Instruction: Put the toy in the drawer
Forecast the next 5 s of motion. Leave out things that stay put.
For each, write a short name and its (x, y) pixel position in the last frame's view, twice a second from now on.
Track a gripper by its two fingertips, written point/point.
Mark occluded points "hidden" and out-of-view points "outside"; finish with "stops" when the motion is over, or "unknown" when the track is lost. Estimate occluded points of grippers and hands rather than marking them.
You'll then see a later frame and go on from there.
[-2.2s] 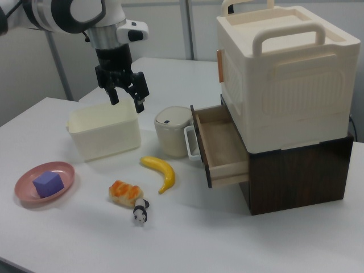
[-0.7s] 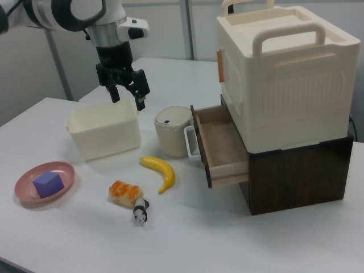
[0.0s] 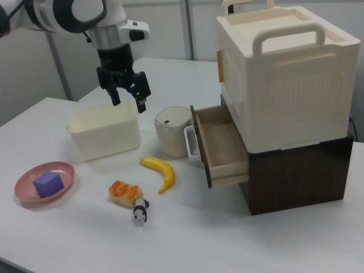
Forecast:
gripper: (142, 112)/(119, 105) (140, 139)/(114, 137) (145, 172)/(117, 173) (145, 172)/(117, 173) (145, 172)/(118, 173) (146, 172)/(118, 173) (145, 175)/(117, 176) (148, 190)/(121, 190) (154, 198)/(127, 201) (149, 206)/(125, 210) (147, 210)/(136, 212)

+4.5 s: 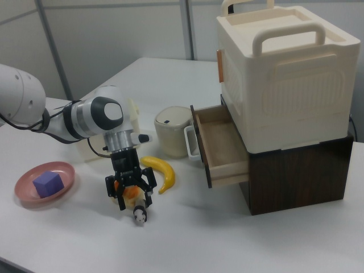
black and white panda toy: (140, 210) (144, 206) (147, 202) (162, 172) (178, 140) (194, 111) (214, 134) (218, 134) (215, 125) stops
gripper: (150, 205)/(125, 210) (146, 211)/(134, 213) (150, 204)/(141, 206) (152, 177)/(144, 178) (169, 129)/(162, 128) (195, 114)/(189, 110) (213, 117)/(208, 113) (220, 118)/(206, 109) (219, 118)/(205, 108) (173, 104)/(160, 89) (149, 93)/(136, 78)

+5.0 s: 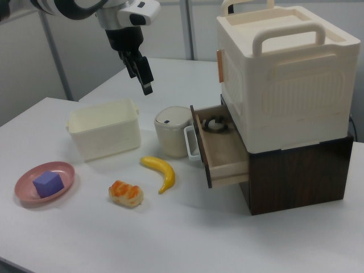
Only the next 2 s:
gripper: (149, 93)/(136, 78) (144, 97)/(126, 85) (141, 108)/(118, 100) (132, 109)/(109, 102) (136, 108)/(114, 99)

